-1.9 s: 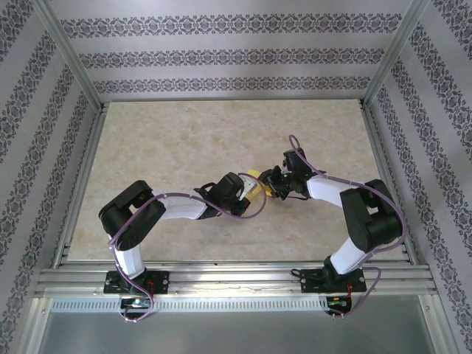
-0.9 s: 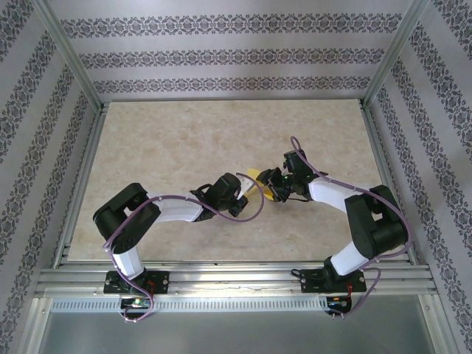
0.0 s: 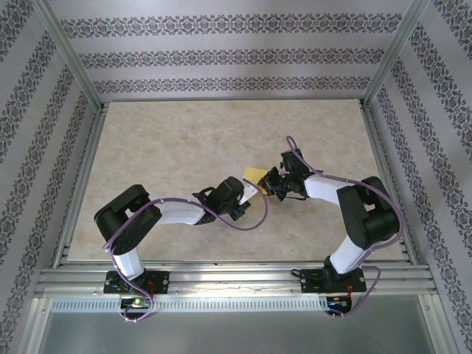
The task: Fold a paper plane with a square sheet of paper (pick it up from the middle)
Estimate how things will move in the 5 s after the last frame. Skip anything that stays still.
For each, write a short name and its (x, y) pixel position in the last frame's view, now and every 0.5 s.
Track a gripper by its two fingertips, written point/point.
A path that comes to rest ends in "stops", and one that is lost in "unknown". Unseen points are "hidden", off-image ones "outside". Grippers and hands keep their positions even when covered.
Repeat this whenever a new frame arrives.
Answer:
robot's left gripper: (244, 199)/(247, 202) (244, 198)/(247, 202) (244, 198)/(245, 199) (244, 199)/(244, 200) (247, 201)/(248, 201) (251, 202)/(251, 203) (255, 202)/(255, 202) (256, 202)/(257, 202) stops
robot's right gripper: (258, 187)/(258, 187) (257, 186)/(257, 186) (257, 185)/(257, 185) (257, 177)/(262, 185) (274, 179)/(281, 187) (271, 181)/(278, 189) (264, 190)/(267, 193) (263, 189)/(265, 191) (263, 188)/(265, 190) (262, 187)/(264, 189) (260, 183)/(261, 184)

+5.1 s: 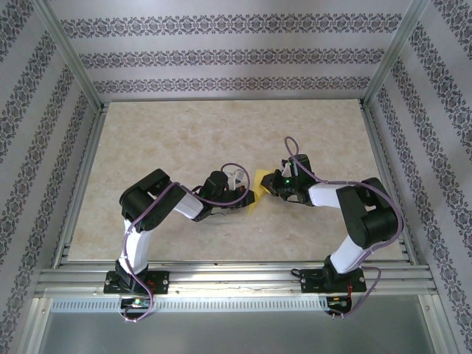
robot's left gripper: (256, 198)/(257, 198) (256, 197)/(256, 197) (255, 196)/(255, 196) (255, 196)/(255, 196) (255, 196)/(256, 195) (251, 199)/(254, 197) (250, 200)/(253, 199) (249, 201)/(252, 201) (248, 202)/(251, 202) (246, 205)/(248, 205) (242, 209)/(243, 209)

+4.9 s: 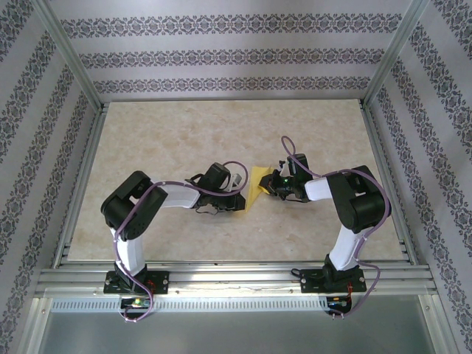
robot's left gripper: (244, 208)/(245, 207) (258, 193)/(258, 193) (259, 203)/(260, 203) (256, 205)/(257, 205) (253, 209)/(254, 209) (252, 212)/(253, 212) (252, 212)/(252, 212) (252, 212)/(253, 212) (252, 212)/(253, 212) (250, 214)/(251, 214) (246, 220)/(246, 220)
robot's right gripper: (258, 185)/(259, 186) (258, 185)/(259, 186) (259, 185)/(259, 186) (259, 185)/(259, 186) (259, 185)/(259, 186) (259, 185)/(259, 186) (253, 182)/(254, 183) (253, 195)/(253, 195) stops

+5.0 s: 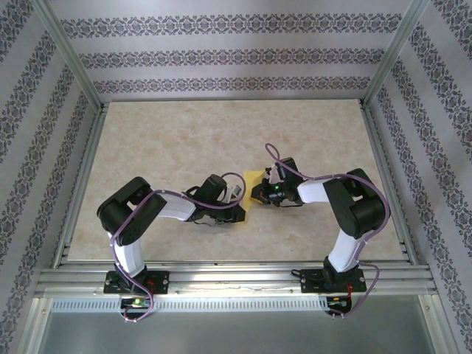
robot's left gripper: (246, 220)/(246, 220) (252, 208)/(252, 208) (253, 201)/(253, 201) (249, 205)/(249, 205) (246, 206)/(247, 206) (246, 206)/(246, 206) (245, 207)/(246, 207) (245, 208)/(245, 208) (245, 208)/(245, 208) (243, 211)/(243, 211) (242, 213)/(242, 213)
robot's right gripper: (251, 197)/(251, 197) (251, 196)/(251, 196) (250, 196)/(251, 196) (251, 195)/(251, 195) (259, 179)/(260, 179) (251, 190)/(251, 190) (252, 185)/(252, 185) (257, 177)/(257, 177) (265, 162)/(265, 163) (265, 168)/(265, 168) (257, 180)/(257, 180)

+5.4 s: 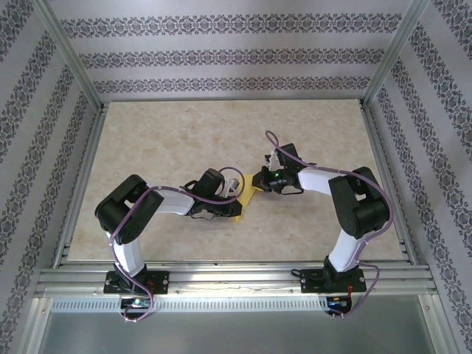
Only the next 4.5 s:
robot's left gripper: (242, 213)/(242, 213) (242, 213)/(242, 213) (250, 197)/(251, 197) (252, 199)/(252, 199) (247, 204)/(248, 204) (247, 207)/(247, 207) (246, 207)/(247, 207) (246, 208)/(246, 208) (245, 209)/(245, 209) (240, 216)/(240, 216)
robot's right gripper: (251, 185)/(252, 185) (250, 187)/(250, 187) (249, 187)/(250, 187) (250, 187)/(250, 187) (250, 186)/(250, 186) (253, 176)/(253, 176) (256, 188)/(256, 188) (267, 170)/(267, 170) (247, 191)/(247, 191) (251, 190)/(251, 190)

